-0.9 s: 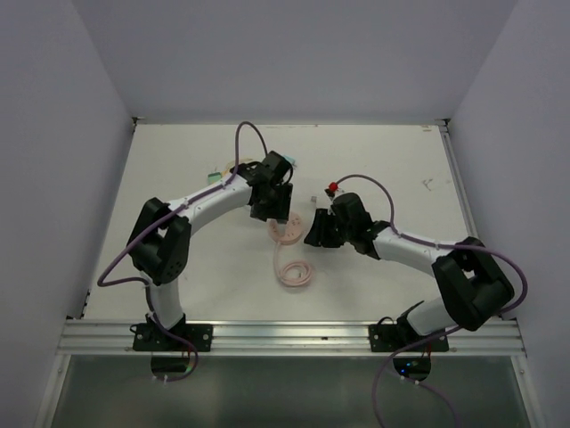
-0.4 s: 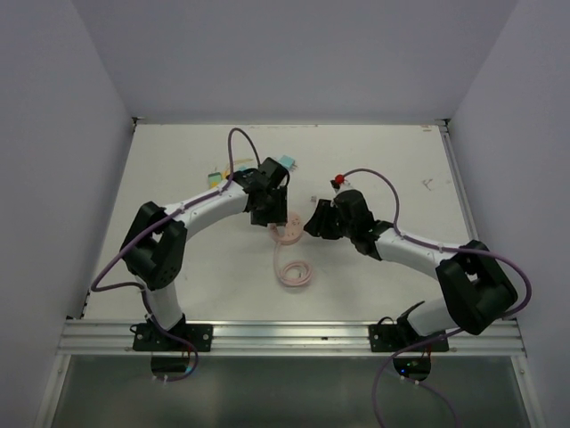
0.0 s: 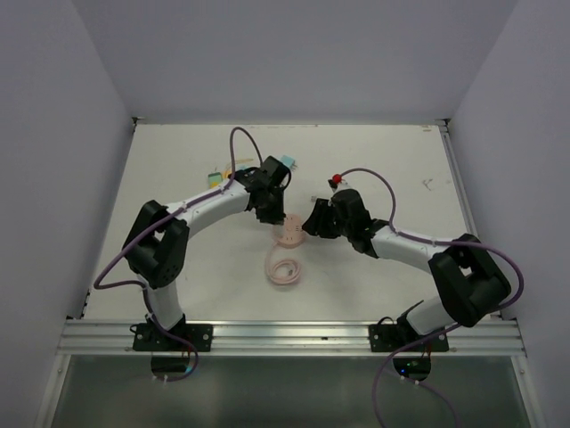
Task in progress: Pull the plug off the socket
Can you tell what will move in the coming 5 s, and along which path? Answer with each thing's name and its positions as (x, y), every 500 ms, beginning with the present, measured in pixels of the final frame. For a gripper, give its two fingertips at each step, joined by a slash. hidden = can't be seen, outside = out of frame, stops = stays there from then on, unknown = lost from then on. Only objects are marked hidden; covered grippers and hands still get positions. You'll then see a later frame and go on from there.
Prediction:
white plug: (278, 229) (284, 227) (284, 226) (282, 225) (280, 221) (274, 212) (266, 205) (260, 201) (259, 208) stops
robot's left gripper: (277, 222)/(282, 222) (284, 220)/(288, 221) (284, 221)/(288, 222) (282, 220)/(287, 221) (281, 215)/(286, 216) (286, 197)/(290, 197) (251, 208)/(256, 208) (258, 193)/(262, 192) (242, 212)/(261, 205) (207, 179)/(237, 173) (119, 196)/(157, 183)
robot's right gripper: (303, 226)/(312, 227) (300, 224)/(309, 225) (294, 223)/(299, 224) (291, 226)/(294, 226) (292, 222)/(294, 222) (289, 219)/(291, 219) (292, 226)/(298, 226) (302, 214)/(315, 211) (326, 227)/(340, 224) (353, 208)/(387, 206) (409, 200)/(450, 204)

